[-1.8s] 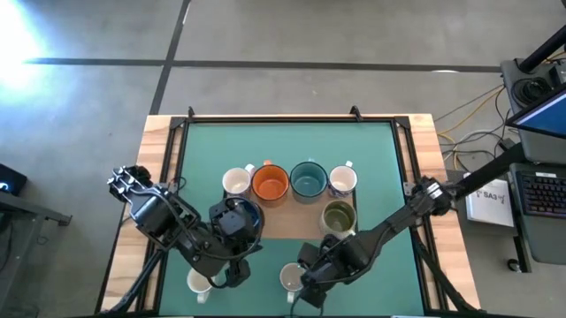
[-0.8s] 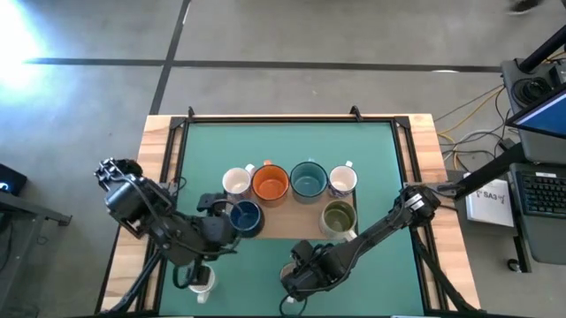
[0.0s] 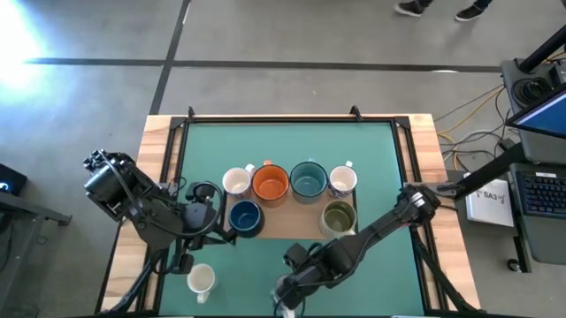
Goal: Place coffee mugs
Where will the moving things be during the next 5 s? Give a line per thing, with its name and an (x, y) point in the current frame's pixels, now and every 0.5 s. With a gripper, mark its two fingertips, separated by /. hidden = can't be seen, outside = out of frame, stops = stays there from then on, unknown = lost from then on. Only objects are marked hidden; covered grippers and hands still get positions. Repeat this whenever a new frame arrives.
white mug with blue pattern: (286, 291) (277, 273) (281, 250) (296, 232) (296, 228) stops
robot's right gripper: (295, 282)/(295, 282) (286, 260)/(287, 260) (294, 235)/(294, 234) (309, 219)/(309, 219) (307, 213)/(307, 212) (306, 210)/(306, 210) (305, 211)/(306, 211) (306, 211)/(306, 211) (304, 213)/(308, 209) (304, 213)/(308, 209) (309, 221)/(313, 216)

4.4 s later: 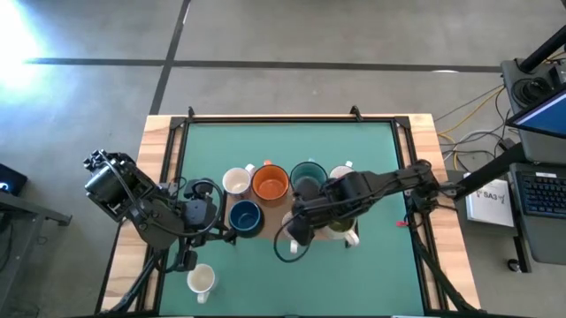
white mug with blue pattern: (296, 226) (296, 226) (296, 226) (296, 226) (296, 226) (296, 226) (296, 226) (296, 226) (296, 226) (297, 227) (307, 232)
robot's left gripper: (228, 231)/(227, 237) (227, 231)/(226, 236) (227, 231)/(226, 236) (223, 227)/(221, 232) (217, 216)/(215, 221) stops
robot's right gripper: (304, 216)/(307, 212) (308, 217)/(312, 213) (314, 253)/(318, 249) (297, 276)/(301, 272) (292, 273)/(296, 268) (290, 269)/(294, 264) (291, 269)/(295, 264) (291, 261)/(298, 253) (287, 251)/(295, 244) stops

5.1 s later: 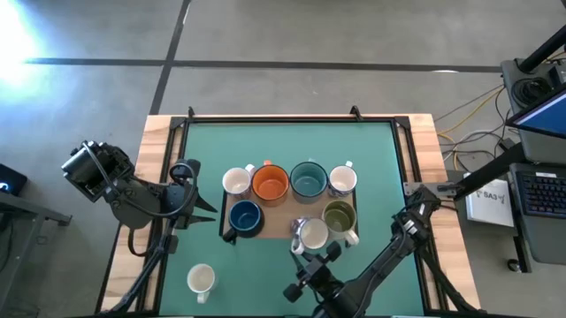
white mug with blue pattern: (309, 233) (292, 217) stops
robot's left gripper: (217, 213)/(216, 219) (217, 213)/(216, 219) (217, 213)/(216, 219) (217, 213)/(216, 219) (217, 212)/(216, 218) (221, 200)/(221, 206) stops
robot's right gripper: (291, 249)/(293, 247) (293, 249)/(295, 247) (294, 248)/(296, 245) (301, 241)/(304, 236) (303, 237)/(304, 226) (303, 231)/(301, 221) (302, 231)/(299, 222) (304, 231)/(301, 223) (302, 228)/(299, 224) stops

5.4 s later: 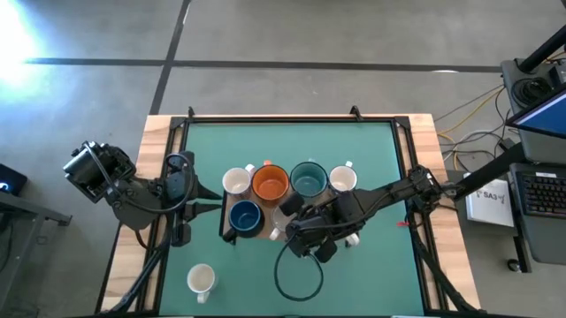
white mug with blue pattern: (286, 219) (279, 223) (274, 225) (273, 224) (273, 223) (273, 222) (273, 220) stops
robot's right gripper: (293, 229)/(292, 228) (287, 234)/(286, 233) (282, 237)/(281, 236) (280, 237)/(279, 235) (281, 236)/(280, 235) (279, 233)/(278, 232) (279, 233)/(278, 232) (279, 233)/(278, 231) (280, 234)/(277, 230) (275, 231)/(273, 227) (273, 229)/(271, 224)

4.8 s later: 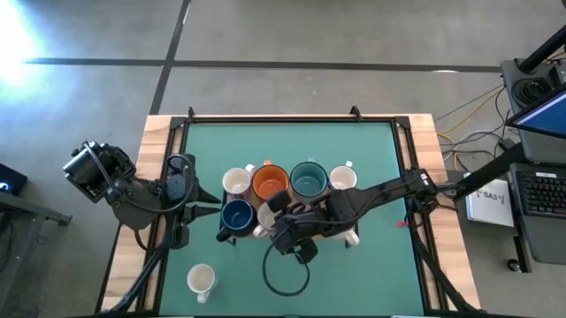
white textured mug: (202, 280) (202, 280) (202, 280) (202, 280) (202, 280) (202, 280) (202, 280) (202, 280) (204, 282) (206, 285) (228, 292)
robot's left gripper: (221, 204)/(221, 209) (221, 204)/(221, 209) (221, 204)/(221, 209) (221, 204)/(221, 209) (216, 221)/(216, 226) (198, 261)/(200, 265) (192, 283)/(194, 286) (188, 269)/(190, 272) (192, 271)/(195, 274) (197, 275)/(198, 276) (212, 282)/(213, 282)
robot's right gripper: (275, 231)/(272, 226) (290, 221)/(288, 216) (293, 221)/(293, 217) (288, 223)/(287, 219) (295, 221)/(295, 216) (315, 221)/(315, 217) (322, 236)/(322, 232) (327, 247)/(327, 242) (331, 254)/(331, 250) (331, 254)/(331, 250) (337, 253)/(337, 248)

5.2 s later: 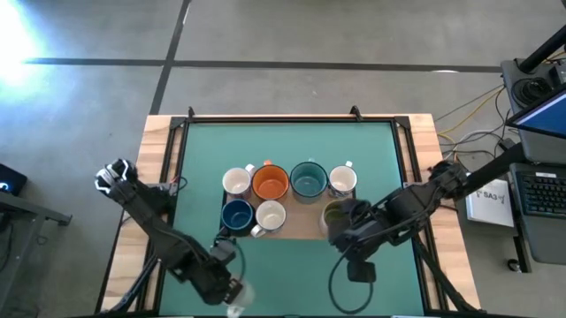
white textured mug: (237, 295) (247, 282) (251, 282) (251, 281) (265, 282) (279, 279) (293, 269) (302, 249) (304, 237) (300, 238) (295, 232)
robot's left gripper: (227, 283)/(227, 283) (241, 267)/(241, 267) (248, 266)/(248, 266) (250, 265)/(250, 265) (256, 264)/(256, 264) (267, 261)/(267, 262) (280, 254)/(280, 255) (289, 234)/(290, 234) (292, 222)/(293, 222) (290, 223)/(290, 223) (289, 215)/(289, 215)
robot's right gripper: (340, 250)/(340, 246) (356, 252)/(355, 248) (370, 246)/(369, 241) (380, 242)/(379, 238) (384, 246)/(383, 242) (387, 246)/(386, 243) (387, 243)/(386, 240) (387, 242)/(387, 239) (383, 234)/(381, 231) stops

